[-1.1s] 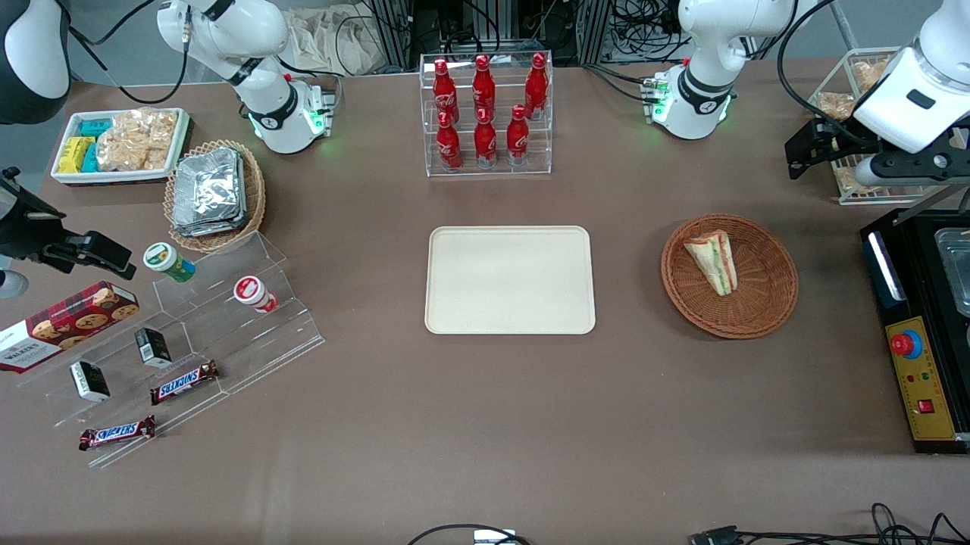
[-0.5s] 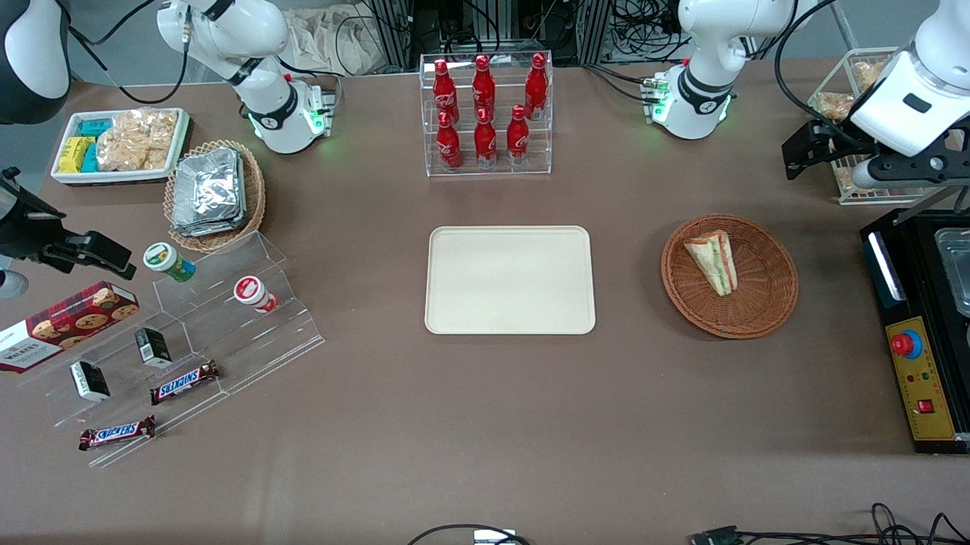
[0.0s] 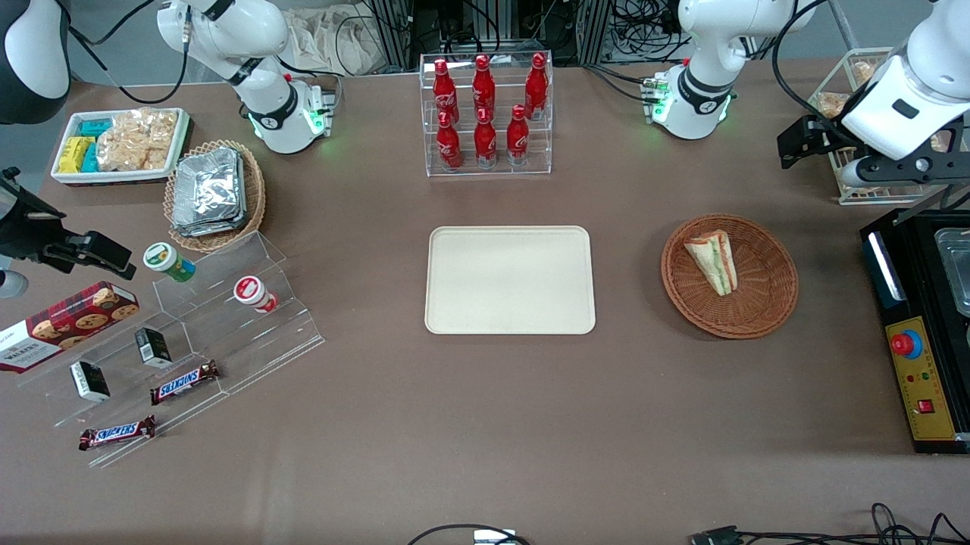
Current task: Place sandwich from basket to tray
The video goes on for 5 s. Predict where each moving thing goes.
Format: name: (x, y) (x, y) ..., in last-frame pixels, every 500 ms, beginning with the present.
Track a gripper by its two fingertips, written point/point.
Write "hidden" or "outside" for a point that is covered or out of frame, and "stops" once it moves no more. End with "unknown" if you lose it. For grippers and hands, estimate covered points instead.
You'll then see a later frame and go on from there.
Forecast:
wrapped triangular sandwich: (712, 260) (712, 260) (712, 260) (712, 260) (712, 260) (725, 255) (758, 242) (711, 243) (661, 247) hidden (559, 270)
gripper: (786, 162)/(853, 159) (755, 172)/(814, 169) (715, 216)/(763, 214) (699, 246)/(741, 243) (691, 251)/(728, 248) (701, 251)/(717, 250) (749, 235)/(759, 233) (719, 230)/(730, 227) (640, 239)/(651, 236) (558, 216)/(566, 219) (566, 244)/(573, 249)

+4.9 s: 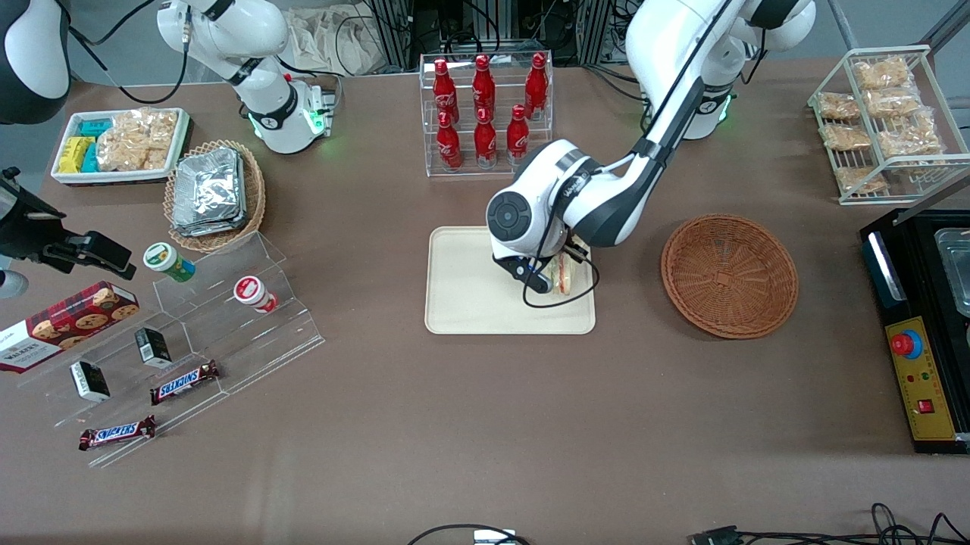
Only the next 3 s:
gripper: (565, 242)/(572, 246) (564, 247)/(571, 251) (557, 254)/(564, 258) (552, 252)/(574, 262) (586, 251)/(629, 263) (654, 243)/(709, 250) (720, 192)/(786, 194)

